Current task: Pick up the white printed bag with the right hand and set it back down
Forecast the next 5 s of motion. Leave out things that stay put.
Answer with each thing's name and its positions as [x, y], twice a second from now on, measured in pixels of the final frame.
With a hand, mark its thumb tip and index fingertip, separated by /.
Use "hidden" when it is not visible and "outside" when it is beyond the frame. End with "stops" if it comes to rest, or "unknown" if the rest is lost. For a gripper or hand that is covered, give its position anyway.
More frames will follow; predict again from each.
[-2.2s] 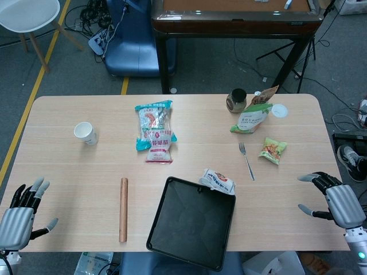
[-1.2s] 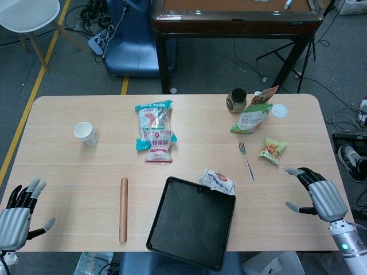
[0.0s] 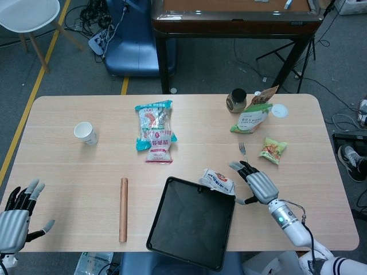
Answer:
white printed bag: [218, 182] [218, 181] [221, 177] [224, 171] [223, 169] [222, 168] [224, 169] [228, 169] [228, 175] [228, 184] [230, 188]
left robot hand: [54, 221]/[44, 184] [52, 220]/[42, 184] [51, 220]/[40, 183] [49, 221]/[38, 184] [48, 221]/[38, 184] [48, 221]/[37, 184] [48, 221]/[37, 184] [50, 220]/[39, 184] [50, 221]/[40, 184] [49, 222]/[38, 185] [47, 222]/[36, 185]
right robot hand: [235, 199]/[229, 164] [224, 195]/[219, 162] [228, 186]/[226, 154] [229, 182]/[229, 150] [224, 179]/[222, 153] [227, 174]/[223, 156] [233, 169]/[228, 159] [237, 168]/[231, 160] [234, 174]/[227, 168] [226, 183]/[219, 180] [228, 187]/[220, 184]

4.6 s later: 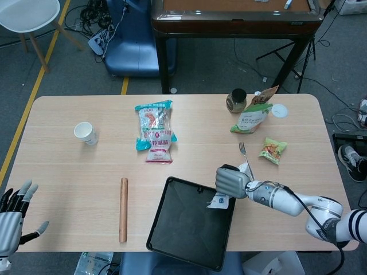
white printed bag: [228, 187] [230, 188] [233, 187] [235, 185] [231, 181] [227, 181] [223, 176] [220, 168] [216, 164] [215, 167] [220, 173]
left robot hand: [48, 222]/[37, 185] [47, 222]/[36, 185] [47, 223]/[36, 186] [47, 222]/[36, 186] [48, 222]/[37, 186] [48, 222]/[38, 185] [51, 222]/[41, 185] [53, 222]/[43, 185] [55, 221]/[46, 184] [57, 221]/[49, 184] [58, 221]/[50, 184]
right robot hand: [227, 186]/[219, 183] [228, 187]/[221, 185] [230, 186]/[222, 185] [232, 185]/[224, 183] [229, 180]/[221, 177] [227, 180]/[219, 175] [231, 175]/[224, 168] [230, 168]/[223, 159] [225, 164]/[220, 155] [220, 168]/[217, 156] [221, 177]/[219, 162]

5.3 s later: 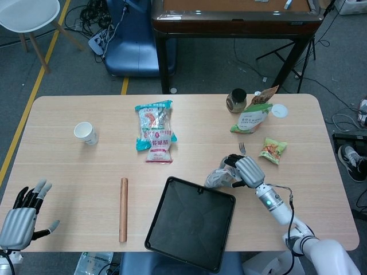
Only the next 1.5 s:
white printed bag: [221, 176] [222, 183] stops
right robot hand: [223, 182]/[221, 166] [224, 190]/[221, 175] [231, 196]/[230, 181] [262, 191]/[262, 176]

